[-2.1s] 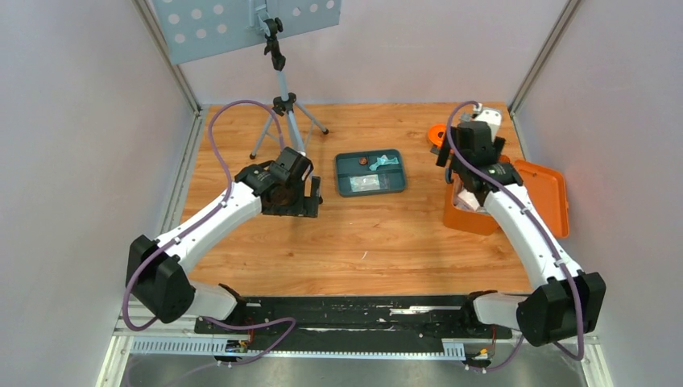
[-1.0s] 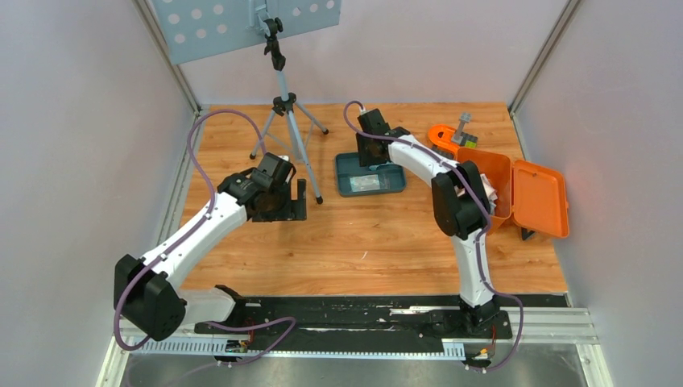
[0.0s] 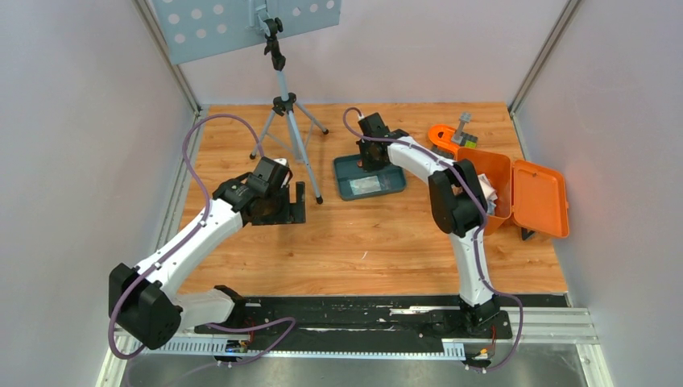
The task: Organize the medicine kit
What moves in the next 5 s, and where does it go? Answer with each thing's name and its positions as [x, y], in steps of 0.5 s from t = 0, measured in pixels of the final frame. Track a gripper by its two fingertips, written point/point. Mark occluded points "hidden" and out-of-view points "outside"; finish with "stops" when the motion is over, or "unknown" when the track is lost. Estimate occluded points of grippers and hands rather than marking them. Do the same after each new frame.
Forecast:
teal divided tray: [369, 175] [376, 175] [370, 192] [370, 192] [370, 192] [370, 192] [370, 192] [368, 190] [368, 189] [378, 191] [382, 203]
robot's right gripper: [369, 170]/[370, 170] [374, 168]/[375, 167] [379, 173]/[380, 173] [377, 183]/[378, 183] [380, 180]/[386, 181] [369, 184]/[377, 188] [367, 192]/[374, 195] [368, 191]/[369, 191] [368, 190]/[369, 190] [377, 187]/[378, 187] [380, 196]/[381, 196]

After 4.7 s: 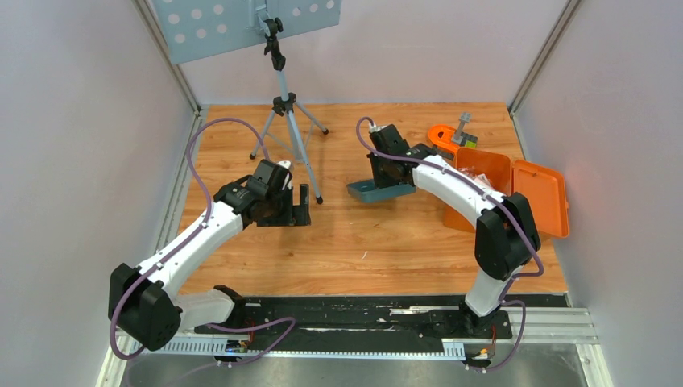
teal divided tray: [381, 189] [382, 215] [378, 222] [378, 222] [378, 222] [379, 218] [389, 199] [424, 174] [468, 167] [485, 174] [485, 180]
robot's right gripper: [379, 185]/[380, 184] [380, 214]/[381, 214] [375, 218]/[379, 217] [372, 217]/[378, 216] [373, 216]/[377, 216] [375, 215]/[376, 214] [383, 194]/[384, 194] [418, 163]/[419, 163] [480, 156]/[481, 156] [485, 166]/[487, 166] [487, 173]/[489, 174]

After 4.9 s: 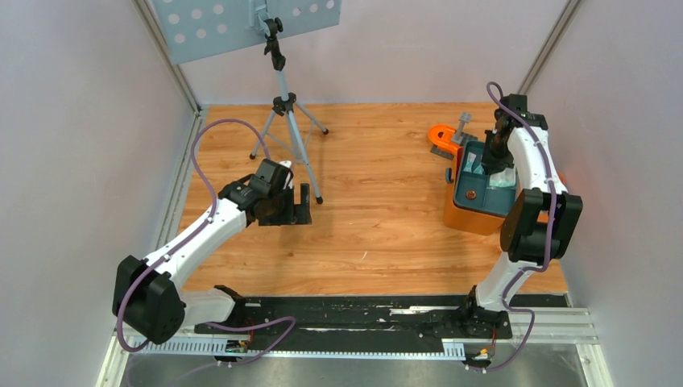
teal divided tray: [486, 180] [483, 180] [482, 180] [481, 181] [480, 181] [478, 184] [453, 190] [414, 201] stops
orange medicine box with hinged lid: [504, 195] [504, 195] [503, 195] [503, 195] [502, 195] [500, 195] [475, 198] [435, 203] stops
robot's left gripper: [281, 222]/[310, 221] [281, 221]/[310, 219] [281, 221]/[310, 220] [281, 221]/[310, 220] [281, 221]/[310, 220] [280, 221]/[310, 220] [280, 221]/[309, 219] [280, 220]/[309, 218] [287, 218]/[315, 217] [327, 211]/[355, 215] [348, 201]/[375, 206]
robot's right gripper: [488, 173]/[489, 173] [481, 174]/[482, 174] [480, 174]/[481, 175] [479, 175]/[481, 175] [479, 176]/[480, 176] [476, 180]/[477, 180] [446, 185]/[447, 185] [405, 196]/[408, 196] [402, 174]/[423, 171] [490, 175]/[511, 190] [504, 190]/[514, 209]

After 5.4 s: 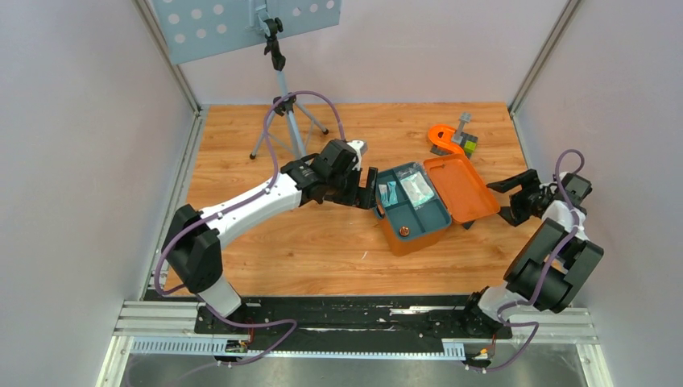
teal divided tray: [411, 202] [403, 202] [394, 202] [386, 202] [381, 203] hidden hidden hidden hidden hidden hidden
orange medicine box with hinged lid: [432, 203] [427, 201] [419, 197] [410, 195] [398, 196] [387, 202] [380, 208] [378, 210] [383, 208] [388, 208] [388, 208]
robot's left gripper: [349, 199]/[376, 205] [350, 199]/[377, 205] [350, 202]/[376, 208] [350, 200]/[377, 207] [347, 200]/[374, 207] [325, 189]/[355, 195] [294, 220]/[319, 220] [304, 222]/[326, 222] [327, 227]/[348, 228] [326, 230]/[347, 232] [315, 226]/[335, 224]
robot's right gripper: [489, 184]/[496, 207] [486, 181]/[489, 197] [485, 175]/[488, 186] [465, 172]/[470, 181] [437, 170]/[444, 177] [408, 174]/[417, 180] [365, 186]/[376, 191] [362, 177]/[373, 180] [397, 170]/[399, 171] [373, 187]/[374, 187] [370, 190]/[371, 190]

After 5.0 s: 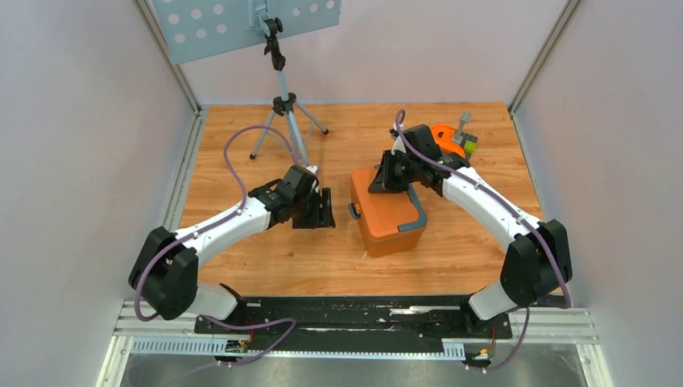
robot's left gripper: [315, 226]/[335, 225] [324, 224]/[340, 223] [336, 220]/[348, 218] [344, 211]/[355, 210] [348, 209]/[359, 208] [348, 200]/[359, 199] [348, 162]/[365, 162] [353, 167]/[368, 167] [348, 182]/[363, 183] [342, 204]/[359, 206] [354, 196]/[368, 199]
robot's right gripper: [370, 190]/[371, 190] [400, 166]/[401, 167] [395, 175]/[396, 176] [393, 174]/[394, 174] [390, 173]/[391, 173] [390, 179]/[391, 179] [419, 191]/[420, 191] [436, 240]/[437, 241] [424, 236]/[425, 236] [444, 202]/[446, 203] [452, 200]/[454, 202]

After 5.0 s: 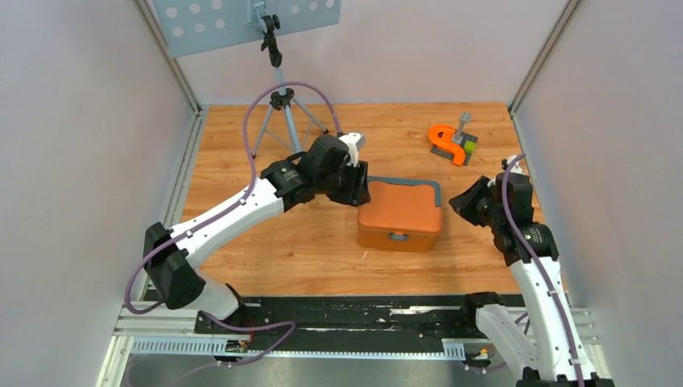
robot's left gripper: [357, 196]/[371, 200] [379, 206]/[391, 210] [380, 205]/[393, 210] [381, 205]/[393, 210] [381, 205]/[393, 209] [384, 205]/[395, 209] stops
robot's right gripper: [450, 201]/[453, 203] [413, 231]/[423, 243] [396, 233]/[404, 246] [392, 230]/[398, 239] [393, 231]/[399, 239] [395, 230]/[401, 238] [395, 229]/[401, 237] [396, 228]/[402, 237] [400, 227]/[406, 237] stops

